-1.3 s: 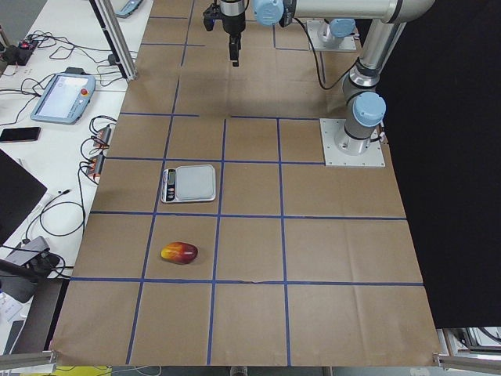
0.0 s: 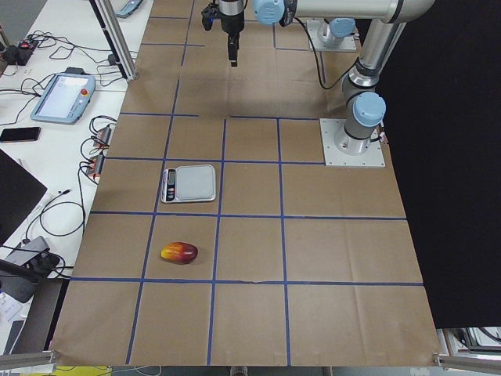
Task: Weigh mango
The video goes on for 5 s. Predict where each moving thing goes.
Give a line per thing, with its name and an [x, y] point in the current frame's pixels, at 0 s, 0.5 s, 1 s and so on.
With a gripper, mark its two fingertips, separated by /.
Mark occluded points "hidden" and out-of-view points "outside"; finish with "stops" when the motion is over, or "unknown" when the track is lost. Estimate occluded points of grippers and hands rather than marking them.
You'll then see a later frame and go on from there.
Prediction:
robot gripper: [234, 66]/[234, 57] [226, 95]/[226, 86] [219, 125]/[219, 114] [209, 159]/[209, 146] [197, 198]/[199, 183] [185, 236]/[188, 219] [178, 257]/[181, 239] [175, 265]/[179, 247] [176, 264]/[179, 246] [176, 263]/[179, 245] [175, 258]/[178, 240]

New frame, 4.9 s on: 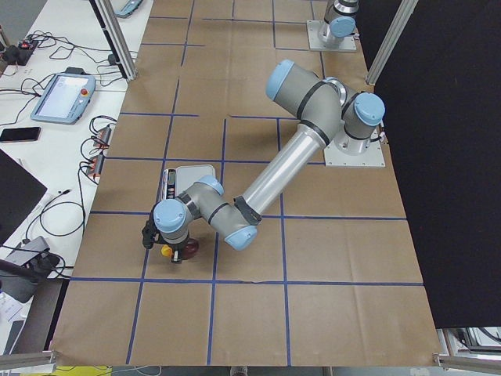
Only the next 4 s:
red and yellow mango: [180, 249] [176, 221] [180, 199] [184, 177] [187, 173] [188, 179] stops
robot gripper: [176, 262]/[179, 244] [171, 235]/[172, 217] [175, 210]/[176, 194] [181, 187]/[181, 172] [184, 182]/[183, 168] [181, 180]/[180, 165] [190, 151]/[190, 138] [206, 110]/[205, 98] [222, 69]/[221, 59]

